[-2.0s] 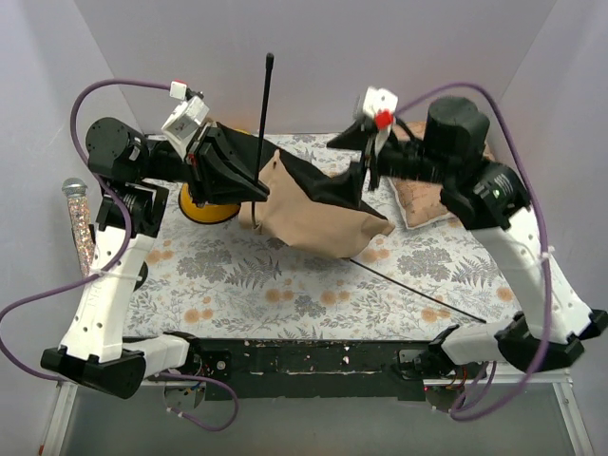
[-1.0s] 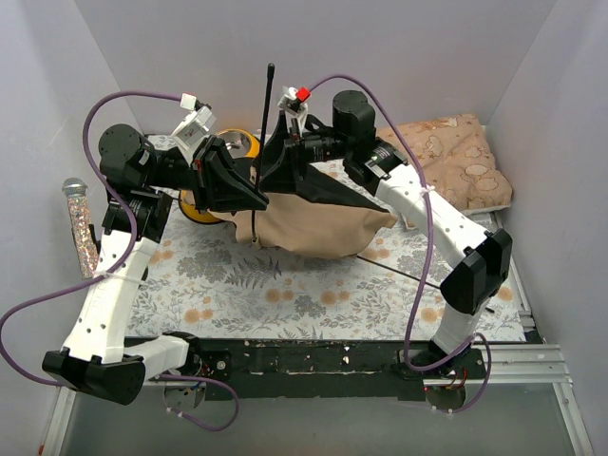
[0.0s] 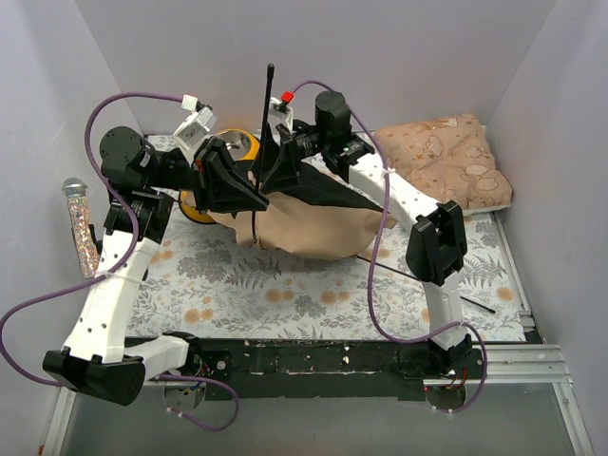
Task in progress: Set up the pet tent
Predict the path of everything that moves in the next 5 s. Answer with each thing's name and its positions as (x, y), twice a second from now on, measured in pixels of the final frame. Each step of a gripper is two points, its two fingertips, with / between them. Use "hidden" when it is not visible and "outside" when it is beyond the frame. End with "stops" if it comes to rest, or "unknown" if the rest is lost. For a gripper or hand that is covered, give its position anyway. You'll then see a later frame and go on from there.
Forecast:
tan fabric pet tent with black poles: (302, 209) (302, 212) (299, 186) (302, 174) (304, 174) (304, 175) (306, 175) (315, 175) (325, 177) stops
robot's left gripper: (268, 201)/(268, 204) (259, 192)/(259, 194) (255, 190)/(254, 193) (247, 148)/(243, 181) (228, 138)/(228, 176) (225, 169)/(225, 185) (238, 177)/(238, 180) (252, 182)/(249, 217) (240, 209)/(239, 254) (230, 237)/(230, 254) (230, 239)/(230, 243)
robot's right gripper: (258, 192)/(247, 176) (256, 201)/(256, 201) (263, 169)/(263, 169) (268, 160)/(268, 160) (273, 158)/(273, 158) (273, 159)/(273, 159) (273, 160)/(273, 160) (275, 161)/(275, 161) (300, 157)/(300, 157) (301, 162)/(301, 162) (297, 163)/(297, 163)

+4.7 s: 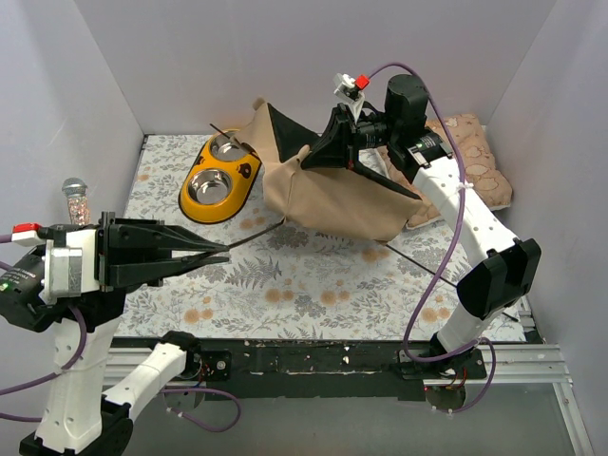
tan fabric pet tent with black poles: (329, 179) (329, 173) (319, 190) (319, 186) (320, 187) (321, 189) (321, 190) (322, 193) (324, 196) (325, 197) (325, 203)
robot's left gripper: (228, 246)/(228, 254) (259, 193)/(258, 196) (284, 181)/(284, 182) (283, 208)/(283, 209) (281, 219)/(281, 219) (287, 221)/(287, 222) (288, 222)/(288, 223) (288, 225)/(288, 226) stops
robot's right gripper: (301, 162)/(301, 162) (291, 166)/(291, 166) (278, 178)/(278, 178) (276, 183)/(276, 183) (281, 179)/(281, 179) (280, 178)/(280, 178) (279, 182)/(279, 182) (283, 186)/(283, 186) (284, 190)/(284, 190) (282, 195)/(282, 195) (286, 209)/(286, 209)

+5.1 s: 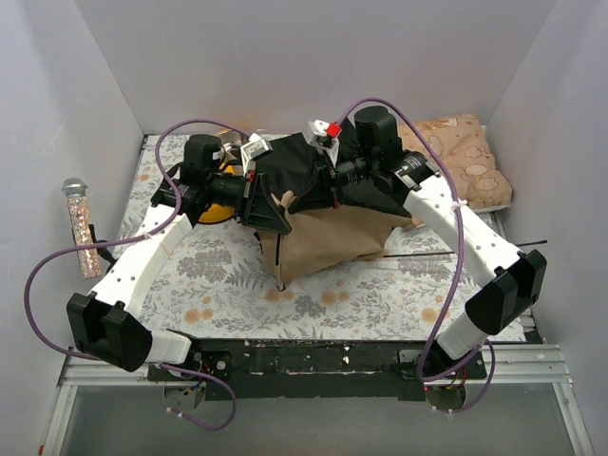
tan fabric pet tent with black poles: (325, 204) (325, 184) (315, 190) (315, 175) (317, 177) (311, 191) (310, 178) (306, 156) (302, 134) (311, 144) (321, 153)
robot's left gripper: (291, 229)/(290, 229) (228, 162)/(228, 168) (214, 187)/(224, 218) (244, 210)/(246, 240) (251, 201)/(255, 224) (243, 208)/(246, 228) (262, 223)/(262, 225) (266, 171)/(267, 171) (267, 112)/(267, 111) stops
robot's right gripper: (286, 209)/(286, 209) (295, 158)/(295, 158) (295, 106)/(295, 106) (292, 102)/(292, 102) (291, 105)/(291, 105) (289, 112)/(289, 112) (285, 106)/(285, 104) (331, 44)/(351, 22) (334, 180)/(343, 157) (324, 222)/(333, 201) (322, 206)/(322, 206)

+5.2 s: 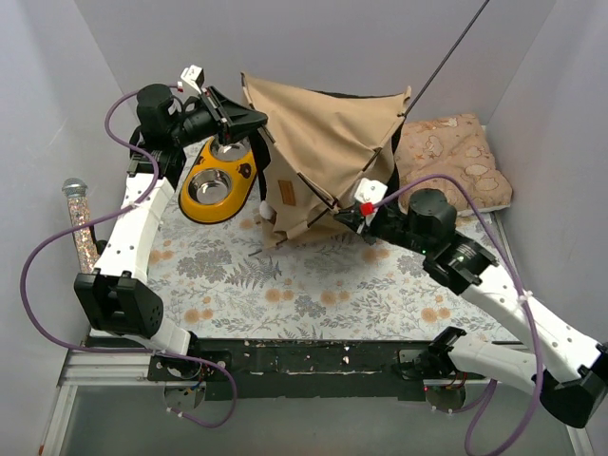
tan fabric pet tent with black poles: (325, 158) (336, 209) (333, 226) (334, 226) (335, 225) (336, 224) (336, 223) (338, 220) (343, 209) (346, 187) (340, 192)
robot's left gripper: (267, 119)/(268, 115) (253, 141)/(256, 121) (204, 176)/(227, 172) (186, 196)/(209, 194) (174, 175)/(194, 167) (169, 169)/(188, 160) (170, 175)/(185, 163) (171, 179)/(186, 167) (172, 173)/(188, 169) (189, 173)/(202, 186) (202, 186)/(214, 210)
robot's right gripper: (333, 213)/(333, 213) (333, 208)/(333, 208) (316, 191)/(316, 191) (326, 175)/(346, 153) (259, 247)/(247, 222) (240, 278)/(227, 260) (243, 277)/(233, 265) (238, 265)/(238, 265) (228, 222)/(228, 222) (233, 165)/(233, 165) (207, 183)/(207, 183)

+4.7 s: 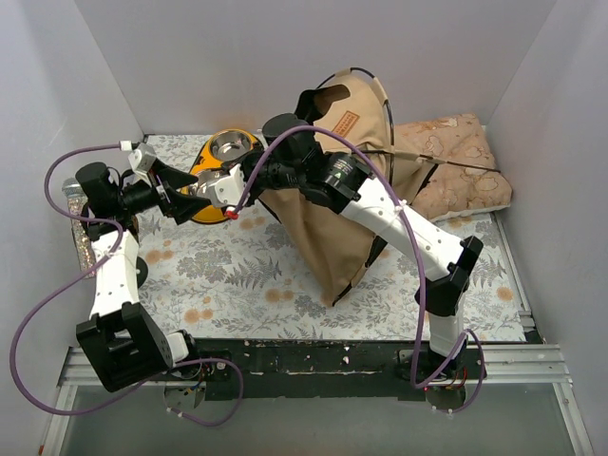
tan fabric pet tent with black poles: (344, 182) (336, 199) (335, 199) (334, 198) stops
robot's left gripper: (198, 178)/(211, 200) (204, 188)/(214, 211) (220, 184)/(228, 208) (232, 195)/(233, 200) (227, 194)/(228, 196) stops
robot's right gripper: (221, 169)/(221, 169) (206, 183)/(206, 183) (203, 186)/(203, 186) (205, 184)/(205, 184) (221, 183)/(221, 183) (235, 189)/(235, 189) (232, 193)/(232, 193) (230, 187)/(230, 187) (233, 188)/(233, 188) (234, 189)/(234, 189) (231, 192)/(231, 192)

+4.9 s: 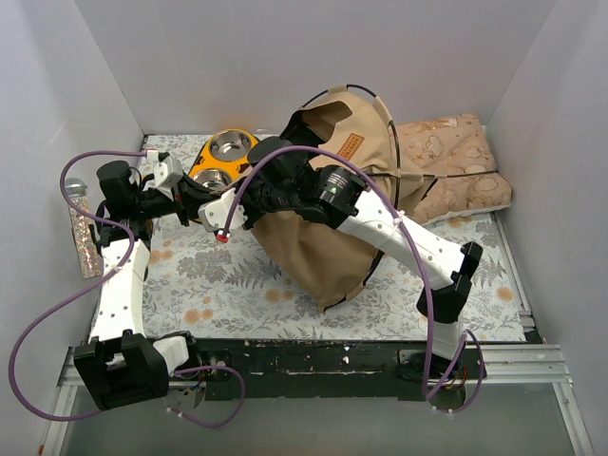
tan fabric pet tent with black poles: (333, 194) (333, 194) (334, 196) (336, 196) (335, 196) (334, 196) (333, 197) (335, 208) (336, 217) (339, 218) (342, 219)
robot's left gripper: (226, 197)/(227, 199) (226, 197)/(227, 199) (227, 197)/(227, 199) (227, 198)/(227, 199) (227, 198)/(227, 199) (228, 198)/(228, 200) (230, 200)/(231, 201) (232, 208)/(233, 209) (234, 225)/(235, 228) (239, 230)/(240, 232) (240, 227)/(241, 228)
robot's right gripper: (232, 191)/(232, 191) (231, 192)/(231, 192) (233, 188)/(233, 188) (235, 184)/(235, 184) (234, 187)/(234, 187) (233, 189)/(233, 189) (232, 191)/(232, 191) (231, 196)/(231, 196) (231, 215)/(231, 215) (239, 224)/(232, 212) (240, 230)/(229, 206)

